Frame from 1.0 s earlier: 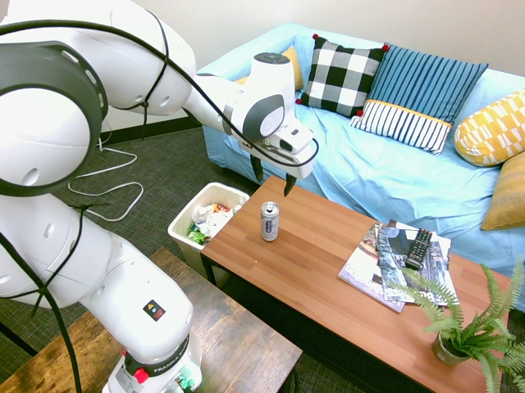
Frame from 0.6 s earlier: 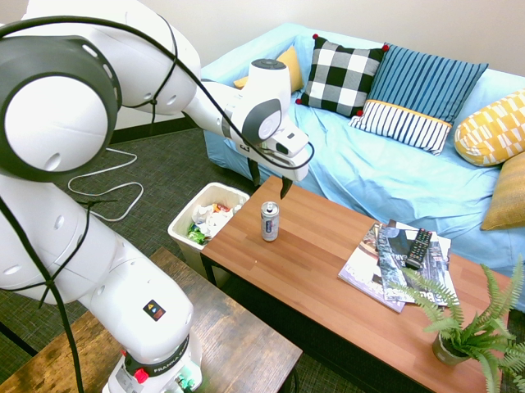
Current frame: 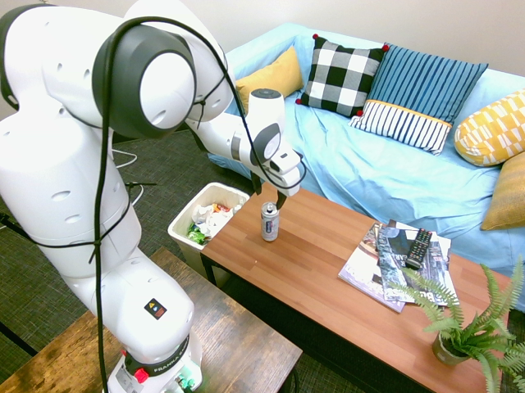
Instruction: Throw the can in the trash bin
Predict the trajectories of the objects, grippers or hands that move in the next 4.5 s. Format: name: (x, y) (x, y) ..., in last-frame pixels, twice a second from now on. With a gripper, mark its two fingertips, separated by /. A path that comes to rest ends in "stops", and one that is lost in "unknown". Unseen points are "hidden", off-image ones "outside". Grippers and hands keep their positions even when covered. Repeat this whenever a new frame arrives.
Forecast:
silver drink can: (270, 222) (270, 222) (270, 222) (269, 222) (269, 223) (251, 217) (233, 210) (216, 205) (217, 206) (219, 208)
gripper: (281, 205)/(262, 192) (280, 219)/(264, 205) (282, 230)/(268, 216) (281, 233)/(267, 219) (274, 228)/(265, 219) (241, 189)/(232, 184) (217, 193)/(208, 190) (220, 208)/(212, 204) (224, 207)/(217, 204) (228, 196)/(215, 190)

